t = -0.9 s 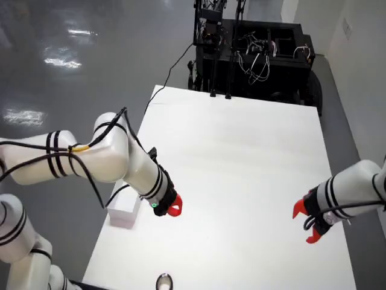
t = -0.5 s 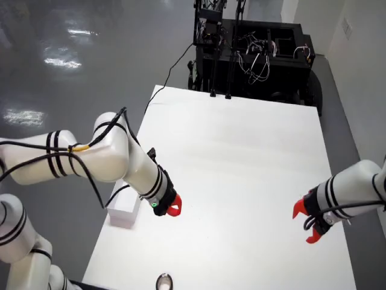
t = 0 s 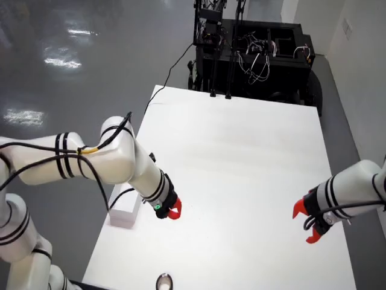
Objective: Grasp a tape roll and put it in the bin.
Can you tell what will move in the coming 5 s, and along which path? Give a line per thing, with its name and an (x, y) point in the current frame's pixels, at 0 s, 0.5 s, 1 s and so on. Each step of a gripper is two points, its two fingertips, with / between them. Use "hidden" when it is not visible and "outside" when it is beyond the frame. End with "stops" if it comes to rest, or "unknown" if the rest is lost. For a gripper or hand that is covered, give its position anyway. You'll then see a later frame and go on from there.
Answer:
black tape roll: (164, 283) (164, 283) (164, 283) (164, 283) (164, 283) (165, 282) (166, 278) (165, 265) (157, 236) (141, 202) (126, 187)
gripper: (174, 212)/(174, 213) (180, 219)/(173, 231) (171, 229)/(162, 254) (169, 243)/(162, 269) (173, 255)/(166, 283) (175, 259)/(169, 286) (173, 266)/(172, 268) (171, 262)/(170, 263) (161, 226)/(160, 227) (145, 193)/(144, 193) (126, 177)/(126, 177)

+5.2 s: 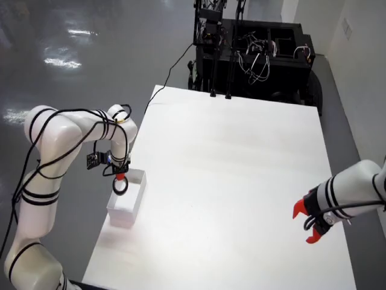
black tape roll: (120, 185) (125, 192) (129, 196) (130, 196) (130, 196) (130, 196) hidden (130, 196) stops
gripper: (123, 178)/(123, 178) (127, 185)/(127, 185) (132, 183)/(132, 191) (130, 188)/(130, 189) (131, 177)/(131, 177) (146, 185)/(146, 185) (161, 216)/(161, 216) (175, 245)/(175, 245) (189, 257)/(189, 257) (211, 267)/(211, 267) (215, 263)/(214, 263)

